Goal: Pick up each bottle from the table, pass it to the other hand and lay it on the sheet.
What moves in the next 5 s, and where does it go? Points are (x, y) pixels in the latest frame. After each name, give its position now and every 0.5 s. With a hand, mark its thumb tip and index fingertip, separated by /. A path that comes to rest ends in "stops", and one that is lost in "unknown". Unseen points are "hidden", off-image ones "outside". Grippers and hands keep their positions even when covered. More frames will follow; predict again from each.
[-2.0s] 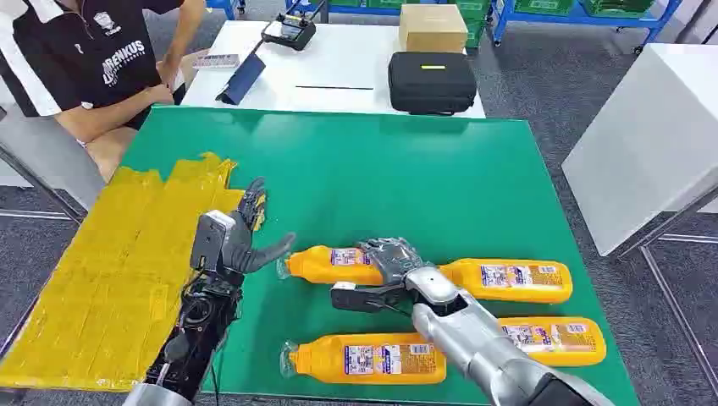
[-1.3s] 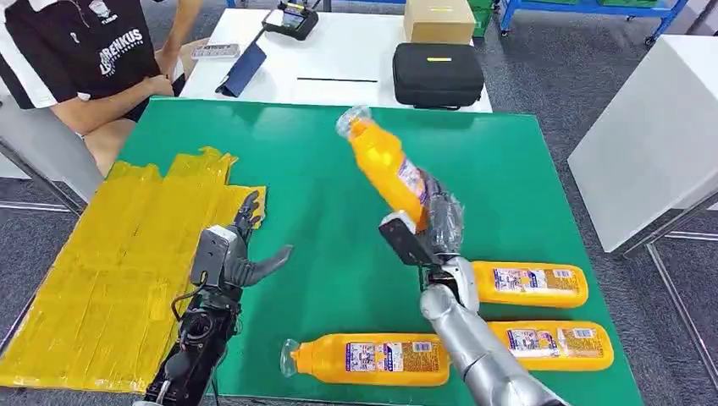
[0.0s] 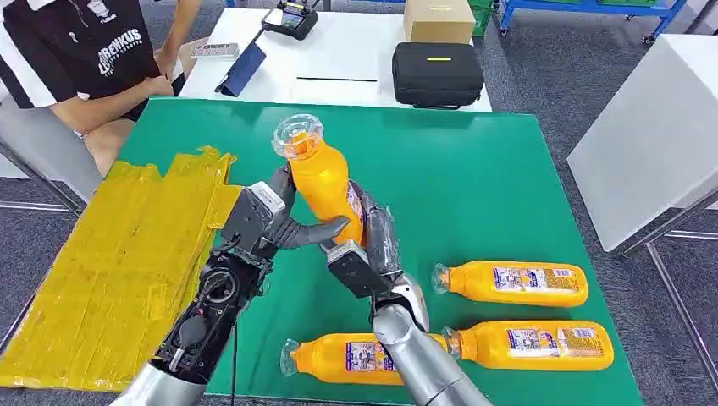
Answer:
orange detergent bottle: (325, 188) (324, 199) (324, 200) (322, 196) (258, 166) (219, 158) (204, 176) (207, 200) (209, 224) (198, 233) (193, 232)
left robot hand: (347, 221)/(301, 155) (350, 227)/(328, 139) (352, 227)/(339, 157) (351, 222)/(338, 151) (287, 183)/(252, 121) (236, 185)/(208, 117) (233, 195)/(213, 133) (234, 214)/(221, 163) (236, 234)/(231, 192) (237, 240)/(218, 197) (240, 237)/(209, 191)
right robot hand: (337, 239)/(347, 182) (340, 247)/(347, 188) (340, 248)/(348, 191) (340, 247)/(346, 185) (349, 230)/(407, 156) (414, 231)/(516, 160) (423, 230)/(530, 160) (400, 233)/(488, 158) (376, 234)/(445, 156) (365, 230)/(425, 151) (355, 236)/(406, 155)
human hand on the left: (168, 79)/(175, 94) (168, 76)/(175, 92) (186, 49)/(206, 40) (188, 49)/(206, 40) (191, 41)/(203, 47) (206, 36)/(222, 39) (208, 36)/(223, 39) (204, 39)/(217, 44) stops
human hand on the right: (157, 62)/(165, 79) (157, 61)/(165, 76) (156, 55)/(165, 71) (156, 55)/(165, 71) (157, 54)/(166, 70) (158, 55)/(168, 70) (158, 55)/(168, 70) (159, 54)/(169, 68) (159, 54)/(171, 67) (160, 61)/(174, 61) outside

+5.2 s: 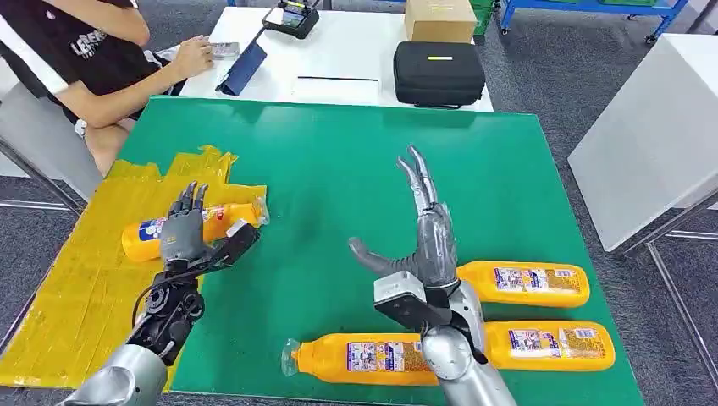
orange detergent bottle: (193, 229) (195, 244) stops
orange detergent bottle: (368, 359) (368, 359) (368, 359) (368, 359) (368, 360) (368, 360) (374, 357) (381, 354) (384, 346) (378, 337) (368, 327)
orange detergent bottle: (531, 344) (531, 344) (531, 344) (531, 344) (531, 344) (531, 344) (536, 344) (542, 344) (546, 344) (545, 343) (539, 338)
left robot hand: (241, 233)/(206, 185) (267, 224)/(234, 164) (276, 218)/(242, 159) (278, 216)/(244, 158) (280, 215)/(246, 157) (281, 214)/(248, 157) (284, 215)/(251, 159) (287, 217)/(254, 160) (290, 221)/(256, 165) (285, 228)/(250, 173) (281, 233)/(245, 178)
right robot hand: (351, 240)/(399, 158) (337, 293)/(375, 193) (339, 332)/(345, 239) (346, 352)/(336, 277) (353, 368)/(333, 312) (360, 385)/(329, 346) (372, 386)/(342, 340) (385, 384)/(358, 323) (399, 373)/(376, 304) (400, 356)/(379, 291) (391, 341)/(371, 282)
human hand on the left: (202, 39)/(213, 46) (203, 41)/(214, 49) (203, 41)/(213, 48) (204, 43)/(214, 50) (204, 46)/(216, 52) (205, 48)/(217, 55) (189, 57)/(204, 67) (169, 68)/(187, 83) (159, 75)/(177, 93) (174, 73)/(179, 93) (155, 76)/(163, 90)
human hand on the right: outside outside (153, 16)/(168, 30) (166, 23)/(181, 30) (182, 31)/(198, 30) (199, 40)/(214, 30) (200, 47)/(214, 43) (197, 53)/(209, 58) (158, 31)/(157, 35) (124, 4)/(109, 2) (109, 2)/(94, 4)

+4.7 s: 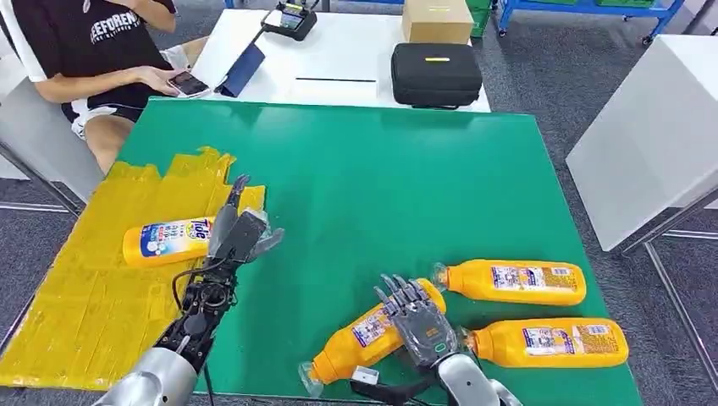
orange detergent bottle: (195, 238) (195, 240) (204, 233) (225, 189) (245, 128) (258, 103) stops
orange detergent bottle: (375, 335) (363, 322) (364, 307) (366, 295) (371, 263) (388, 224) (409, 191) (399, 175) (341, 186) (307, 194) (308, 194)
left robot hand: (282, 231)/(247, 176) (280, 234)/(245, 179) (281, 232)/(243, 179) (282, 231)/(243, 178) (282, 233)/(242, 179) (279, 227)/(234, 169) (268, 215)/(220, 163) (282, 218)/(245, 161) (310, 227)/(276, 165) (319, 231)/(283, 168) (324, 232)/(288, 168)
right robot hand: (396, 351)/(375, 288) (388, 334)/(368, 278) (391, 324)/(375, 276) (393, 313)/(379, 267) (394, 290)/(389, 241) (405, 259)/(413, 209) (404, 224)/(433, 189) (383, 209)/(422, 181) (348, 226)/(366, 184) (328, 238)/(333, 187) (331, 237)/(334, 186)
human hand on the left: (183, 72)/(179, 93) (137, 80)/(151, 89) (158, 159)/(155, 179) (205, 161)/(199, 199) (230, 128)/(243, 159) (158, 109)/(170, 123) (102, 116)/(99, 131) (93, 119)/(84, 137) (110, 99)/(112, 117) (147, 84)/(158, 96) (168, 78)/(178, 87)
human hand on the right: (126, 2)/(110, 1) (99, 2)/(83, 7) (117, 3)/(104, 6) outside outside outside outside outside outside outside outside

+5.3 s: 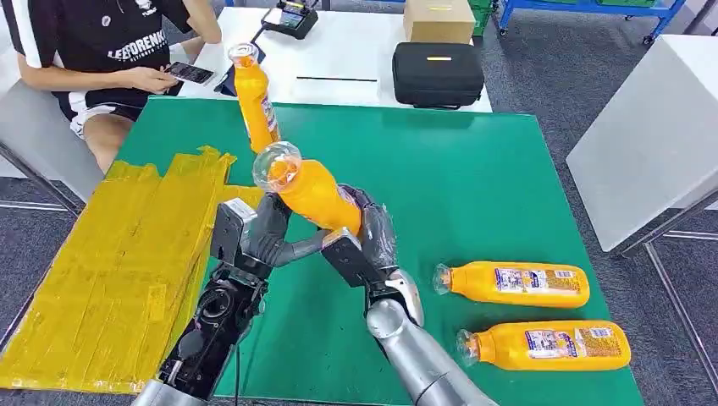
orange detergent bottle: (311, 194) (317, 194) (307, 197) (295, 200) (277, 205) (276, 205) (275, 204) (279, 203) (274, 198) (249, 190) (224, 182)
left robot hand: (330, 232)/(294, 168) (329, 228)/(292, 166) (324, 231)/(290, 166) (321, 234)/(290, 165) (320, 231)/(293, 163) (317, 231)/(290, 163) (315, 231)/(296, 170) (319, 230)/(307, 184) (308, 227)/(289, 185) (265, 223)/(243, 175) (222, 219)/(197, 166)
right robot hand: (337, 237)/(339, 185) (341, 236)/(344, 182) (330, 239)/(332, 185) (319, 242)/(319, 189) (306, 247)/(305, 197) (304, 247)/(303, 198) (303, 247)/(302, 199) (308, 248)/(305, 195) (330, 247)/(342, 188) (371, 241)/(429, 182) (412, 236)/(516, 177)
human hand on the left: (169, 74)/(179, 82) (177, 71)/(186, 77) (179, 68)/(186, 77) (179, 66)/(185, 77) (178, 67)/(185, 77) (178, 67)/(185, 77) (178, 67)/(185, 78) (178, 67)/(185, 78) (179, 67)/(185, 77) (182, 65)/(186, 77) (184, 63)/(186, 76)

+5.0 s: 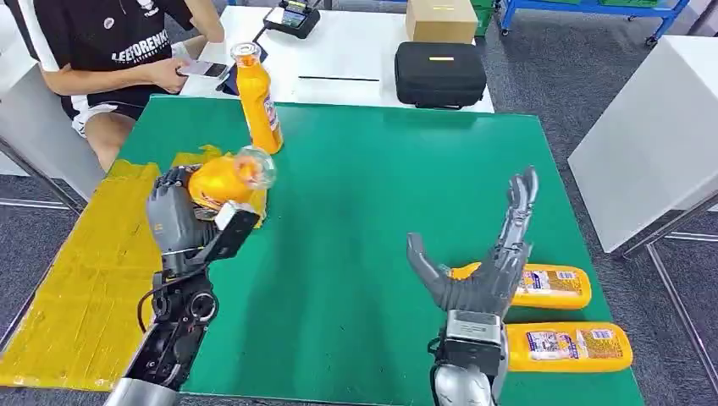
orange detergent bottle: (224, 182) (221, 216) (230, 232) (243, 226) (262, 213) (275, 200) (280, 188) (286, 178) (289, 175) (254, 159) (223, 134)
left robot hand: (222, 219)/(197, 166) (237, 235)/(228, 191) (244, 249)/(239, 206) (250, 251)/(246, 202) (255, 246)/(252, 191) (261, 238)/(250, 178) (268, 225)/(234, 160) (273, 213)/(222, 143) (274, 211)/(220, 131) (274, 209)/(218, 124) (276, 208)/(222, 125)
right robot hand: (412, 236)/(516, 177) (439, 236)/(548, 183) (433, 232)/(538, 175) (423, 231)/(520, 170) (414, 231)/(504, 169) (413, 231)/(492, 168) (422, 232)/(486, 167) (447, 234)/(484, 164) (513, 223)/(520, 151) (527, 213)/(535, 146) (521, 224)/(534, 161)
human hand on the left: (184, 63)/(186, 76) (186, 63)/(186, 76) (187, 63)/(186, 76) (188, 63)/(186, 76) (188, 64)/(186, 76) (186, 70)/(188, 83) (179, 85)/(193, 101) (185, 107)/(209, 121) (221, 145)/(245, 149) (197, 137)/(217, 157) (173, 99)/(189, 125)

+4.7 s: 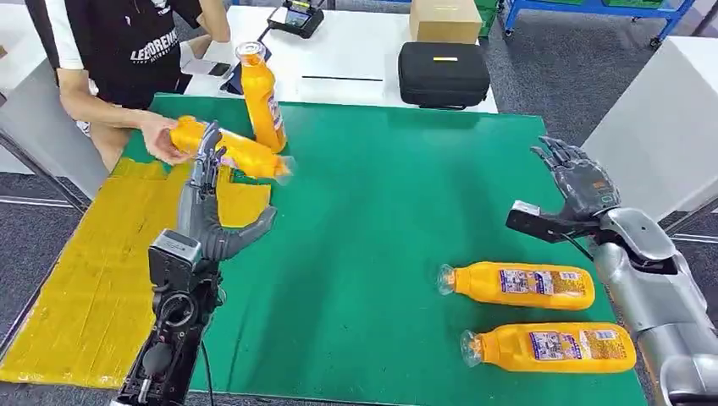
orange detergent bottle: (230, 149) (219, 124) (208, 100) (196, 75) stops
left robot hand: (274, 209)/(218, 123) (277, 208)/(224, 126) (280, 207)/(231, 129) (284, 206)/(238, 131) (285, 207)/(239, 131) (283, 206)/(238, 132) (279, 204)/(234, 134) (275, 204)/(230, 134) (271, 203)/(226, 135) (271, 203)/(225, 137) (274, 203)/(231, 139)
right robot hand: (522, 213)/(532, 148) (520, 231)/(535, 169) (519, 249)/(539, 190) (517, 267)/(543, 211) (520, 262)/(546, 208) (521, 257)/(544, 196) (519, 256)/(538, 187) (519, 275)/(534, 209) (519, 294)/(531, 231) (518, 303)/(532, 244) (518, 297)/(543, 244)
human hand on the left: (175, 123)/(193, 155) (171, 83)/(186, 105) (168, 42)/(179, 56) (164, 1)/(173, 7) (172, 35)/(179, 52) (175, 53)/(182, 73) (175, 59)/(183, 79) stops

